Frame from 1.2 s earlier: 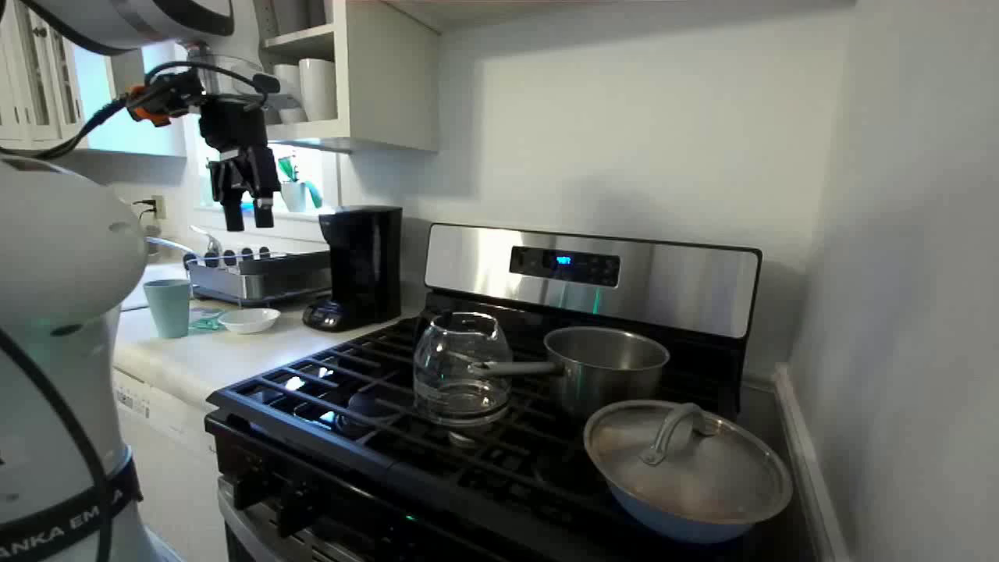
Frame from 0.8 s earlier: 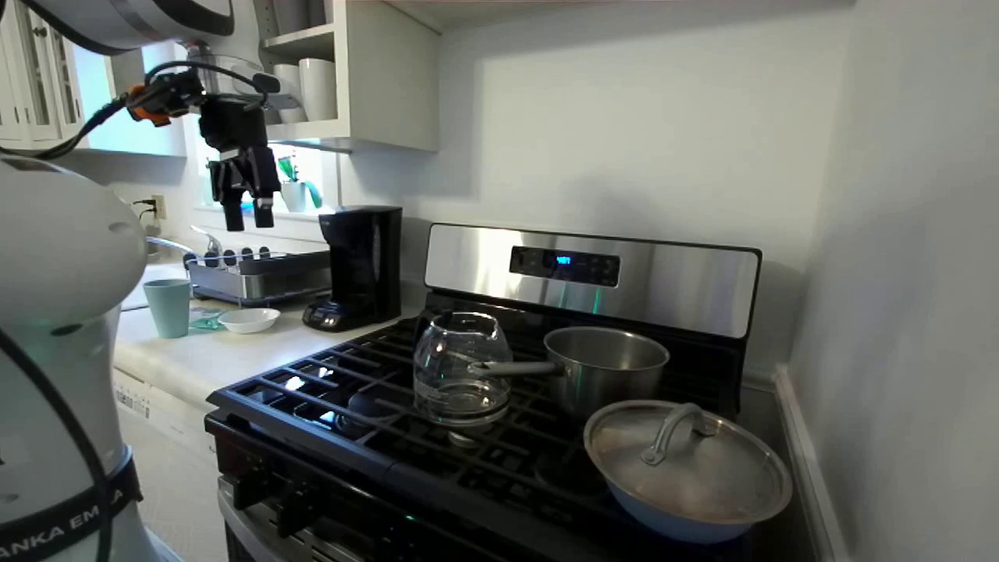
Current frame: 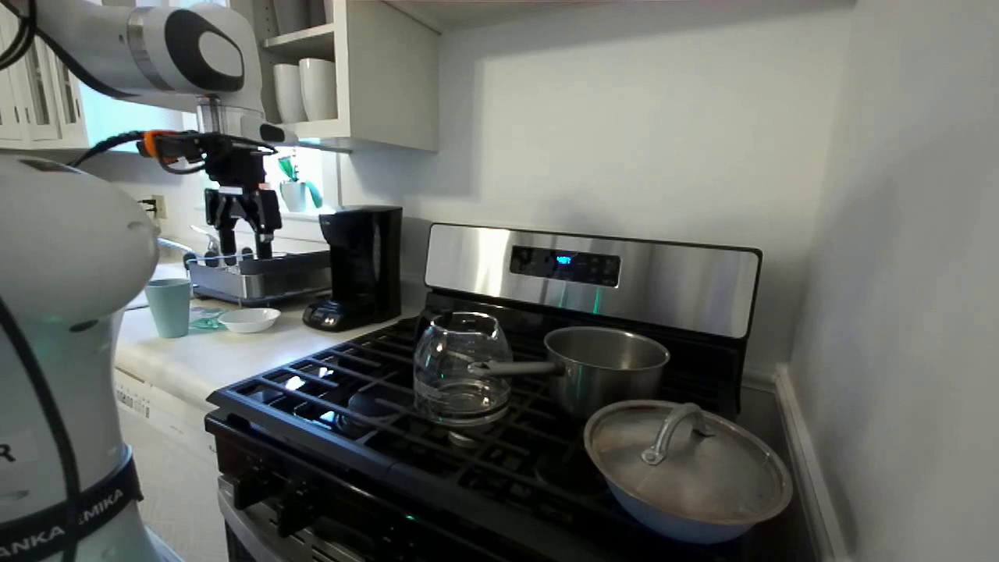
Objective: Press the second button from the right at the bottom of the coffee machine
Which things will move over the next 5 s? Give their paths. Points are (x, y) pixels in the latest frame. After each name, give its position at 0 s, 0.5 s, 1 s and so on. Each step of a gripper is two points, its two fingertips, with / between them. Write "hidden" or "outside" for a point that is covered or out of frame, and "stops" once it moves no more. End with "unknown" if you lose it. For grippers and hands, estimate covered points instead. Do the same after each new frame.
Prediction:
gripper: (267, 257)/(234, 254) (277, 290)/(253, 283) (278, 288)/(272, 285) (280, 292)/(280, 292) (285, 297)/(284, 297) (299, 316)/(299, 316) (309, 320)/(309, 320) (323, 318)/(323, 318) stops

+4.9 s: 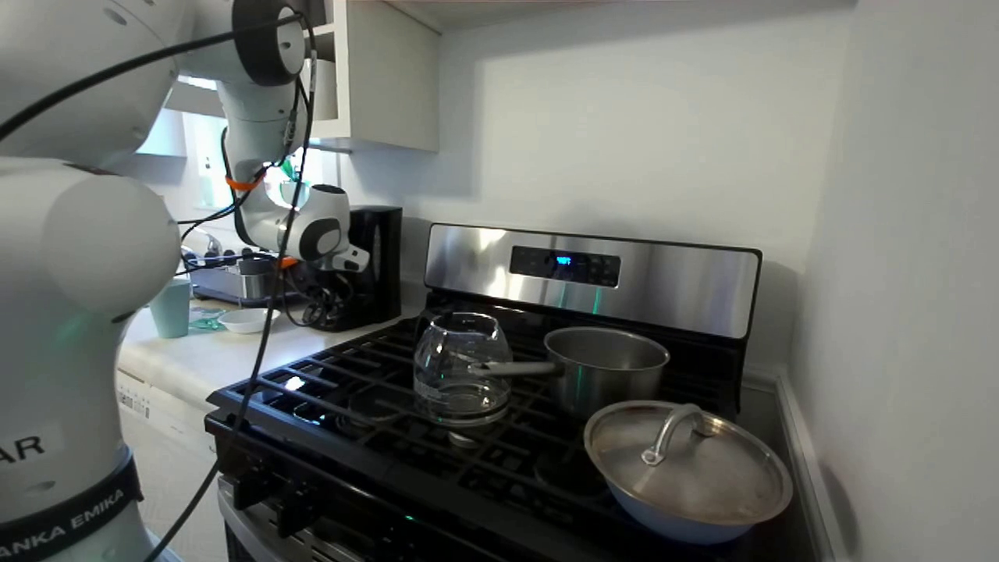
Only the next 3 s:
gripper: (328, 323)/(328, 323) (330, 322)/(330, 322) (337, 320)/(337, 320) (336, 319)/(336, 319) (336, 306)/(336, 306) (295, 296)/(295, 296) (286, 272)/(279, 267)

